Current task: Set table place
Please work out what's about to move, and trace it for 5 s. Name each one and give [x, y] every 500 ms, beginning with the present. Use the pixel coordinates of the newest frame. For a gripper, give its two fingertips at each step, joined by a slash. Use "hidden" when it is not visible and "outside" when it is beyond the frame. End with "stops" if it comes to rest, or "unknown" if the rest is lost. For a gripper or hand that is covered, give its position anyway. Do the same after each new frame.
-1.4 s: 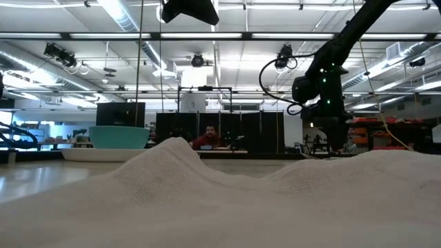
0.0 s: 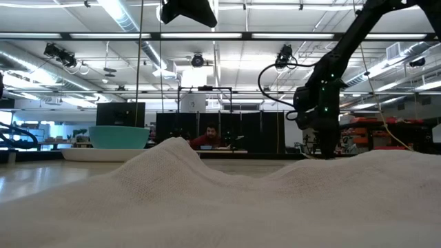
metal spoon with wooden handle: [332, 159] [332, 159] [332, 159] [332, 159] [331, 158] [329, 152] [321, 122] [311, 88] [308, 82] [305, 80] [305, 80]
robot's left gripper: [214, 26]/[214, 25] [212, 28]/[213, 27] [212, 28]/[212, 27] [212, 28]/[212, 27] [212, 28]/[212, 27] [212, 28]/[212, 27] [214, 37]/[215, 36] [244, 51]/[244, 51] [250, 49]/[254, 47] [255, 67]/[262, 65] [262, 58]/[267, 59]
robot's right gripper: [324, 157]/[327, 158] [327, 159]/[330, 159] [329, 161]/[330, 160] [329, 161]/[329, 161] [324, 158]/[324, 158] [326, 155]/[326, 155] [310, 116]/[311, 116] [298, 82]/[298, 82] [295, 75]/[295, 75] stops

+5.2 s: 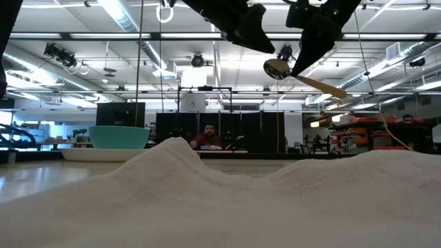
metal spoon with wooden handle: [305, 80] [305, 80] [305, 80] [305, 80] [305, 80] [308, 83] [309, 83] [272, 60] [221, 46] [179, 40] [161, 41]
robot's left gripper: [268, 50]/[272, 51] [274, 40]/[278, 41] [269, 43]/[271, 43] [277, 57]/[280, 58] [277, 69]/[280, 71] [278, 71]/[278, 71] [277, 72]/[277, 72] [249, 53]/[249, 53] [194, 34]/[194, 34] [153, 24]/[153, 24] [135, 24]/[136, 24]
robot's right gripper: [295, 74]/[295, 74] [295, 74]/[295, 74] [295, 74]/[295, 74] [295, 74]/[295, 74] [295, 74]/[295, 74] [295, 74]/[295, 74] [295, 74]/[295, 74] [297, 52]/[296, 54] [298, 51]/[297, 53] [302, 54]/[301, 56] [302, 54]/[300, 56]

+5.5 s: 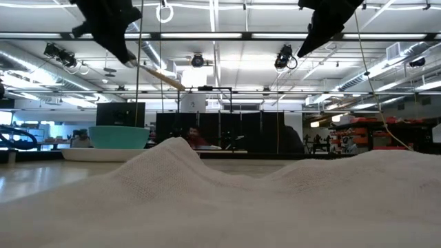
metal spoon with wooden handle: [153, 72] [150, 105] [144, 128] [143, 129] [137, 131] [129, 133] [124, 134] stops
robot's left gripper: [126, 61]/[126, 61] [132, 100]/[133, 100] [119, 122]/[119, 122] [118, 122]/[119, 122] [113, 126]/[115, 126] [119, 119]/[120, 119] [149, 74]/[149, 74] [146, 23]/[146, 23] [139, 37]/[139, 37] [120, 38]/[120, 38] [114, 50]/[113, 50]
robot's right gripper: [301, 54]/[300, 55] [301, 54]/[300, 56] [286, 42]/[286, 44] [284, 40]/[283, 42] [284, 40]/[283, 42] [284, 39]/[283, 41] [305, 7]/[304, 7] outside outside outside [386, 6]/[386, 6]

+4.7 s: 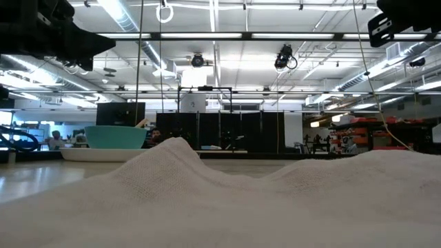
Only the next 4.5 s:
robot's left gripper: [115, 44]/[115, 43] [116, 65]/[115, 65] [114, 65]/[114, 65] [115, 61]/[114, 60] [116, 58]/[114, 56] stops
robot's right gripper: [381, 3]/[381, 3] [387, 17]/[387, 17] [382, 31]/[382, 31] stops

